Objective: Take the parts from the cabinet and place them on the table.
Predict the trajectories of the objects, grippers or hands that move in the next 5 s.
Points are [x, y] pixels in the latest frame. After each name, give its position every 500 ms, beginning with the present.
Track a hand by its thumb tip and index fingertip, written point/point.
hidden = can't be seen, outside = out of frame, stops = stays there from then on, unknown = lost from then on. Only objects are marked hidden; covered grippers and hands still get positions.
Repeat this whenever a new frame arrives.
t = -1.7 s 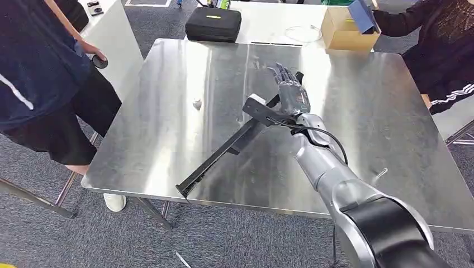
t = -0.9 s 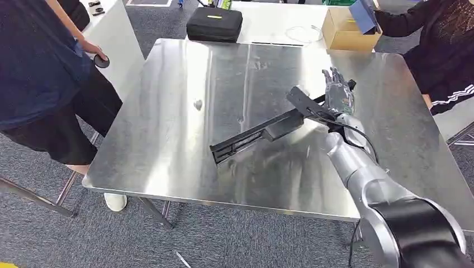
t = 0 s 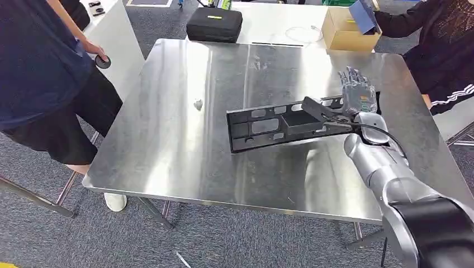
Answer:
long black plastic panel: [304, 121] [297, 122] [292, 123] [291, 123] [288, 123] [286, 124] [290, 116] [296, 105] [302, 95] [298, 82] [299, 71]
five-fingered robot hand: [340, 73]/[348, 67] [316, 76]/[324, 71] [302, 84]/[303, 78] [318, 111]/[290, 97] [297, 141]/[261, 122] [275, 172]/[233, 147] [273, 181]/[234, 157] [275, 186]/[242, 164] [277, 191]/[250, 170] [296, 210]/[279, 203] outside
human hand on the left: outside outside outside outside outside outside outside outside [37, 57]/[60, 70] [52, 94]/[57, 104] [70, 99]/[65, 108]
human hand on the right: [108, 61]/[100, 64] [108, 62]/[100, 64] [108, 62]/[100, 64] [105, 60]/[98, 63] [103, 61]/[96, 65] [101, 63]/[94, 66] [109, 56]/[103, 59] [120, 46]/[114, 48] [130, 36]/[124, 38] [134, 30]/[128, 33] [141, 21]/[135, 24]

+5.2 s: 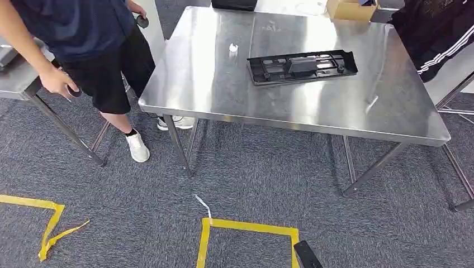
long black plastic panel: [302, 67] [296, 54] [289, 41] [285, 31] [282, 23] [281, 16] [295, 11] [335, 14] [390, 26] [439, 36] hidden
human hand on the left: [78, 90]/[71, 98] [87, 69]/[81, 76] [96, 47]/[90, 54] [104, 33]/[98, 40] [110, 24]/[105, 31] [117, 15]/[113, 21] [134, 6]/[132, 11] [154, 1]/[151, 6] outside outside [347, 4]/[340, 10]

